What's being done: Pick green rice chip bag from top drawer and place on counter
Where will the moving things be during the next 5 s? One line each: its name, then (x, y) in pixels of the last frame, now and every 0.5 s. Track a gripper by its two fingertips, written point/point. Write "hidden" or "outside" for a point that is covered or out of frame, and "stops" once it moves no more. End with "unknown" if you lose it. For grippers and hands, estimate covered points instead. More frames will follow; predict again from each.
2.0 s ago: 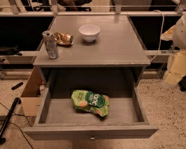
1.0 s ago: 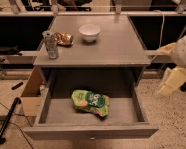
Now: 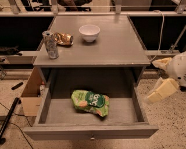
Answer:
robot gripper: (145, 102)/(153, 63) (122, 104)/(132, 70) (106, 109)/(117, 77) (99, 112)/(114, 81) (91, 115)/(108, 87) (87, 118)/(104, 91) (85, 118)/(101, 92) (85, 116)/(101, 91) (85, 113)/(99, 91) (88, 115)/(101, 94) (89, 115)/(101, 96)

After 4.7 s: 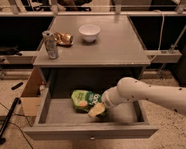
green rice chip bag: (91, 102) (89, 103) (87, 104) (86, 105) (86, 104) (89, 102) (92, 99) (101, 92) (107, 87) (110, 83) (110, 68)
robot gripper: (89, 116)/(102, 95) (89, 115)/(101, 96) (88, 113)/(99, 98) (88, 111)/(95, 100) (89, 110)/(93, 102) (93, 105)/(97, 98) (97, 100)/(100, 93) (106, 93)/(109, 86) (113, 88)/(115, 80) (116, 84)/(118, 76) (117, 69)/(119, 61)

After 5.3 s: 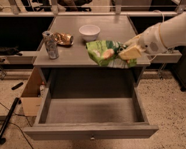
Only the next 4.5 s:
green rice chip bag: (111, 54) (117, 32) (113, 34) (111, 36) (112, 38) (115, 40) (119, 42) (119, 43) stops
robot gripper: (119, 55)/(121, 46) (125, 34)/(127, 27) (120, 36)/(123, 29) (117, 37)/(119, 32) (117, 39)/(120, 34) (119, 41)/(122, 36) (123, 43)/(126, 38) (123, 44)/(126, 39) stops

